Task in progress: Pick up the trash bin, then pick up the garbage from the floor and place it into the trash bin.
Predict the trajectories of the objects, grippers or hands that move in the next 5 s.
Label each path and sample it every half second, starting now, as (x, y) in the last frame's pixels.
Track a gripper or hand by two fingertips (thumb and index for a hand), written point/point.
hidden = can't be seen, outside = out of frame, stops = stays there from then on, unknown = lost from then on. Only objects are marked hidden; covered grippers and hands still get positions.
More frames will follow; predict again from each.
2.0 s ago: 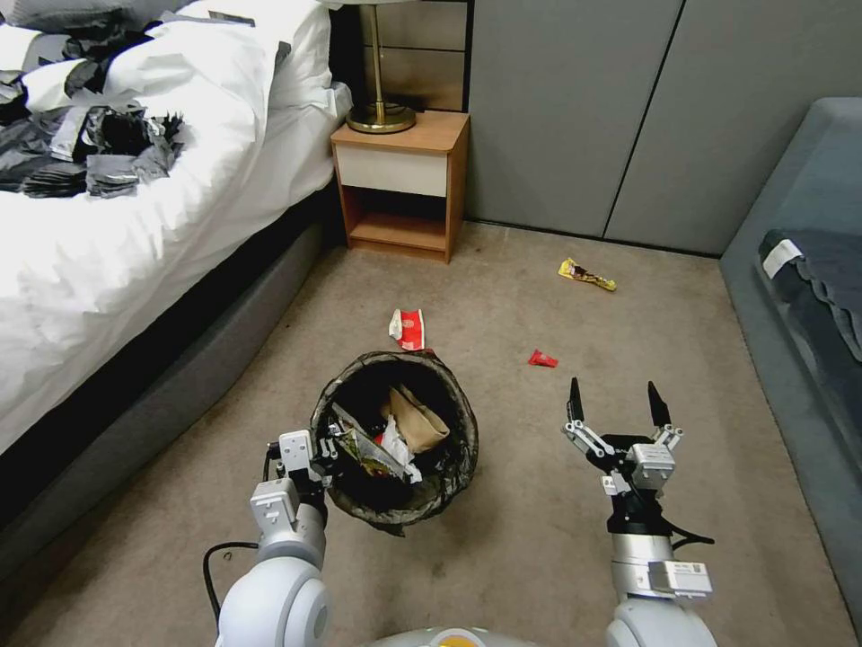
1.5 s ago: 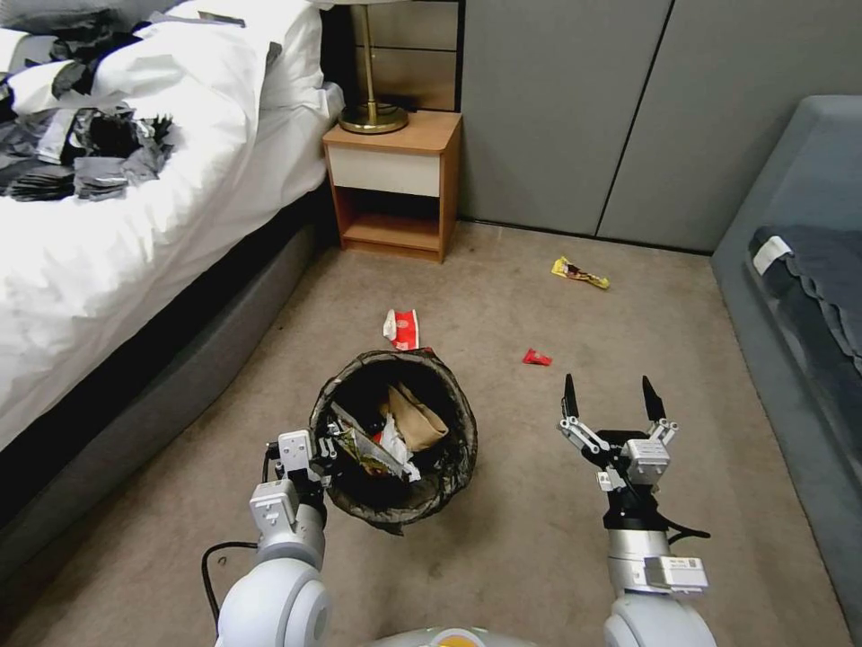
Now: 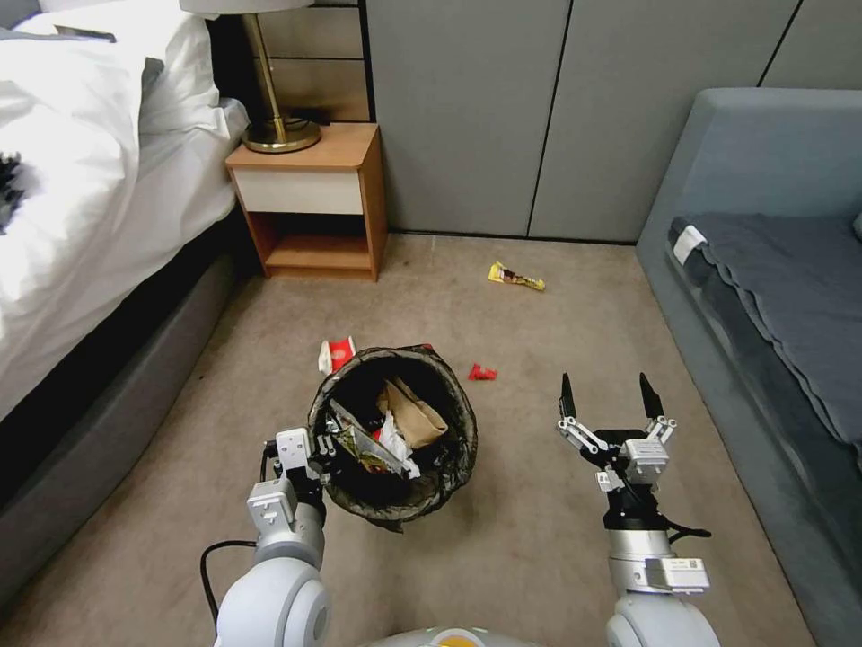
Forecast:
small red wrapper: (482, 372) (491, 454) (498, 506) (501, 519) stops
yellow snack wrapper: (516, 278) (527, 326) (535, 356) (537, 363) stops
robot's right gripper: (640, 377)/(566, 377) (638, 375)/(564, 377) (638, 369)/(563, 373) (638, 367)/(563, 371) (548, 364)/(493, 403) (497, 452)/(474, 513) (512, 480)/(497, 539) (514, 468)/(499, 523) (505, 474)/(490, 527) (505, 492)/(490, 544) (522, 490)/(505, 538)

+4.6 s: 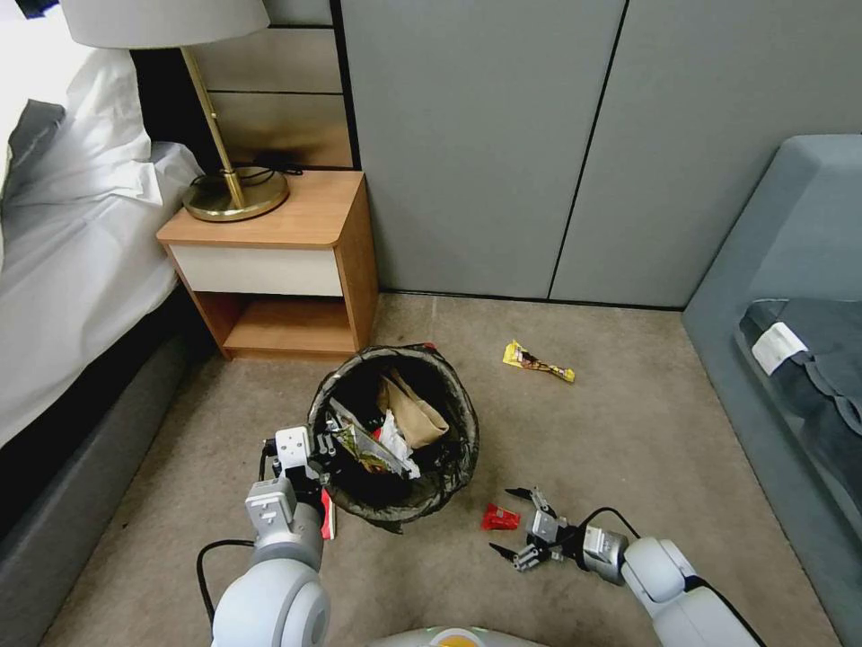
black-lined trash bin: (393, 435) (393, 437) (393, 437) (392, 437) (392, 437) (394, 438) (396, 439) (401, 445) (405, 451) stops
small red wrapper: (501, 519) (501, 519) (499, 515) (496, 510) (495, 491) (501, 414) (506, 337) (431, 394) (395, 430) (396, 448) (398, 460)
robot's left gripper: (319, 414)/(319, 413) (318, 415)/(318, 415) (317, 415)/(317, 415) (317, 414)/(318, 414) (318, 414)/(318, 414) (318, 413)/(318, 413) (319, 415)/(319, 415) (326, 420)/(326, 420) (333, 427)/(333, 427) stops
robot's right gripper: (507, 492)/(492, 544) (521, 489)/(504, 534) (505, 492)/(496, 517) (503, 503)/(497, 518) (504, 507)/(504, 508) (503, 477)/(503, 478) (509, 381)/(509, 381) (479, 331)/(479, 331) (402, 444)/(401, 445) (425, 424)/(408, 442) (441, 410)/(399, 457)

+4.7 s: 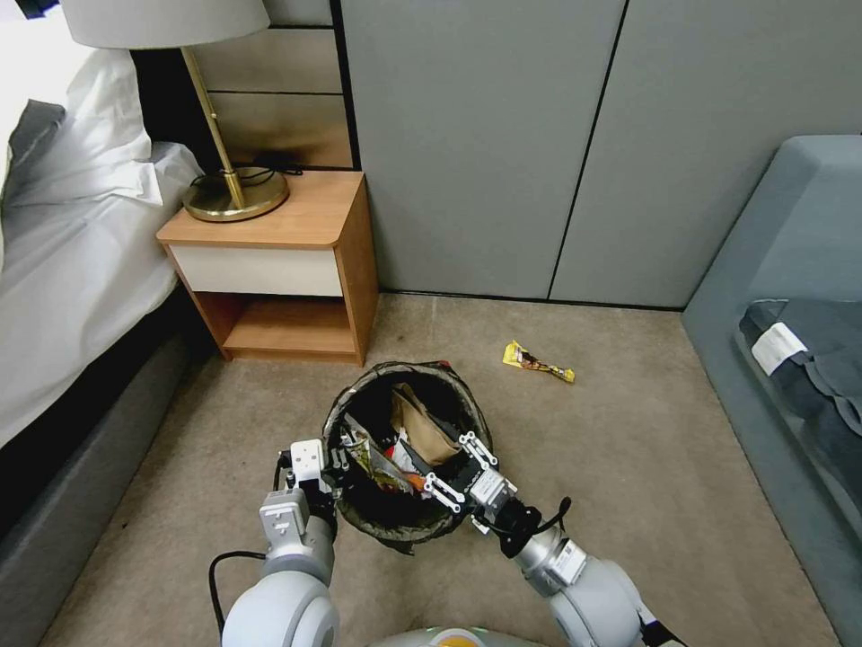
small red wrapper: (397, 454) (399, 464) (401, 474) stops
yellow snack wrapper: (537, 363) (537, 363) (537, 363) (537, 363) (538, 367) (539, 370) (542, 389) (547, 413) (551, 436) stops
robot's right gripper: (431, 416)/(404, 447) (446, 407)/(397, 463) (495, 327)/(425, 379) (626, 330)/(547, 342) (662, 385)/(588, 387) (662, 379)/(588, 383) (662, 376)/(588, 380) (657, 369)/(583, 376) (661, 333)/(585, 342) (578, 338)/(520, 359) (559, 375)/(514, 404)

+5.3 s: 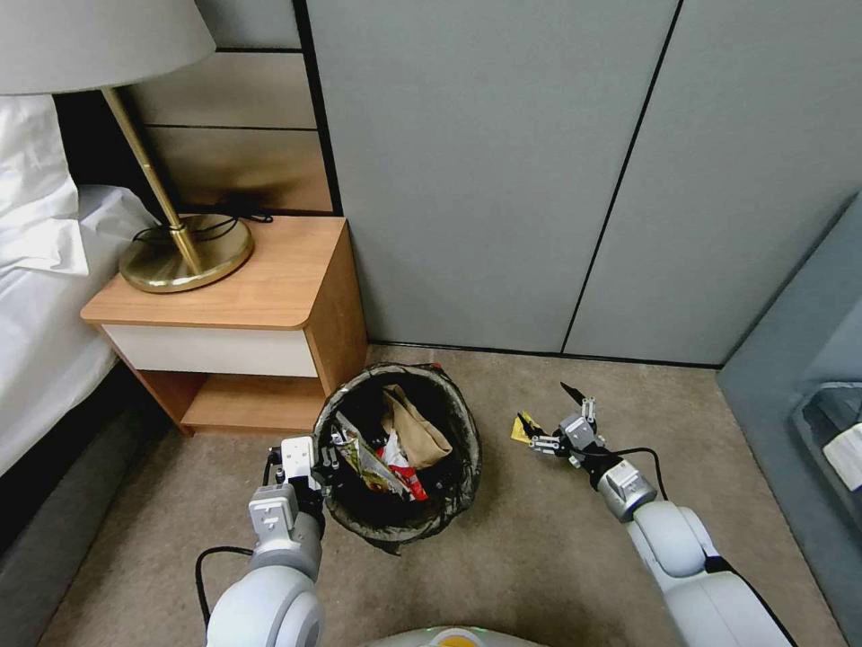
yellow snack wrapper: (552, 441) (552, 441) (552, 441) (552, 441) (552, 443) (551, 443) (551, 441) (540, 402) (507, 357) (466, 388) (425, 418)
robot's right gripper: (561, 386)/(520, 416) (561, 403)/(525, 434) (557, 410)/(524, 440) (556, 424)/(524, 451) (562, 435)/(531, 454) (554, 434)/(538, 444) (547, 438)/(547, 438) (547, 425)/(547, 425) (508, 328)/(508, 329) (404, 415)/(404, 415) (414, 432)/(413, 433)

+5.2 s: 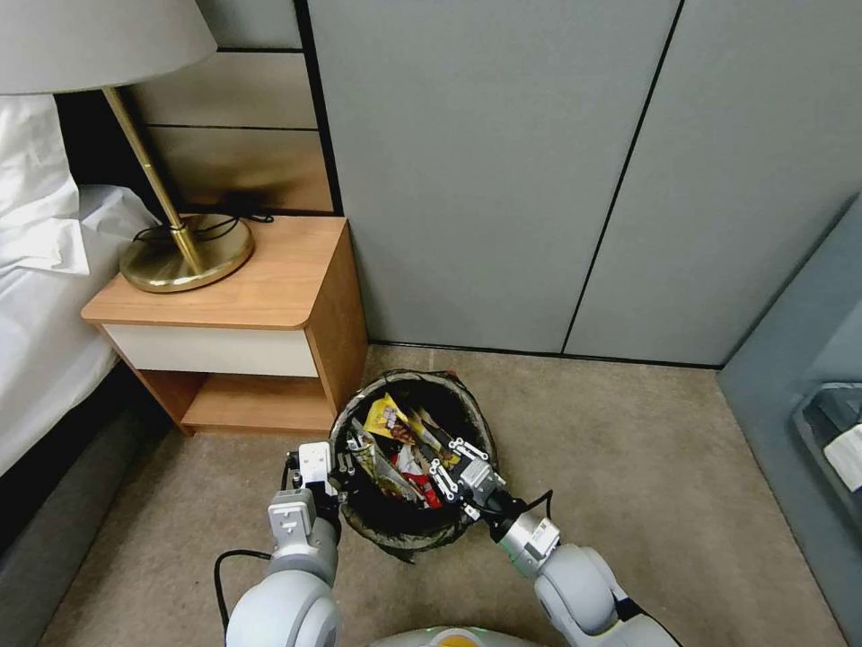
robot's right gripper: (423, 426)/(414, 435) (438, 418)/(405, 452) (437, 402)/(388, 453) (538, 333)/(465, 362) (582, 354)/(510, 373) (591, 349)/(519, 362) (593, 344)/(522, 352) (590, 340)/(519, 350) (589, 339)/(517, 350) (582, 345)/(511, 358) (581, 345)/(510, 359)

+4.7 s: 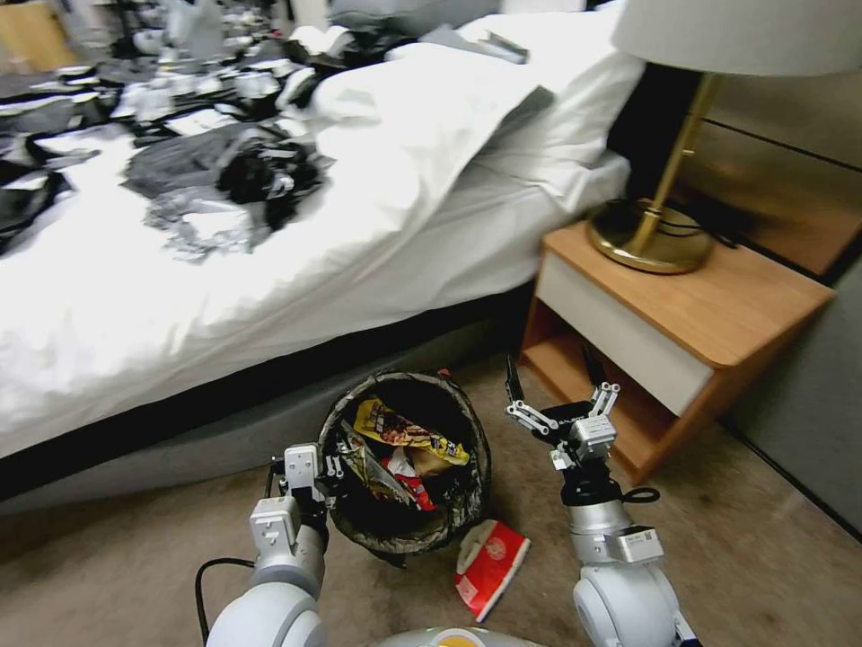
black-lined trash bin: (404, 464) (403, 461) (403, 460) (402, 459) (400, 458) stops
small red wrapper: (411, 487) (410, 484) (409, 483) (409, 481) (408, 481) (403, 473) stops
yellow snack wrapper: (408, 431) (407, 429) (407, 429) (406, 428) (405, 427) (400, 421) (397, 417) (400, 418) stops
human hand on the left: outside (23, 73)/(24, 78) (22, 74)/(23, 79) (30, 71)/(33, 76) (57, 63)/(58, 69) (52, 58)/(52, 66) (39, 55)/(24, 70) (40, 49)/(26, 63) (71, 52)/(63, 64) (131, 61)/(139, 71) (133, 47)/(149, 50)
human hand on the right: outside (34, 73)/(38, 80) (31, 74)/(36, 81) (40, 71)/(44, 78) (69, 63)/(71, 69) (73, 63)/(77, 70) (73, 66)/(79, 77) (93, 45)/(102, 52) (117, 30)/(127, 35) (140, 26)/(149, 33) (139, 31)/(147, 42)
robot's right gripper: (581, 345)/(510, 359) (581, 344)/(510, 358) (583, 340)/(512, 354) (583, 340)/(512, 354) (584, 339)/(513, 353) (593, 331)/(520, 342) (575, 357)/(513, 359) (558, 437)/(504, 433) (548, 469)/(496, 467) (545, 462)/(497, 459) (544, 461)/(499, 457)

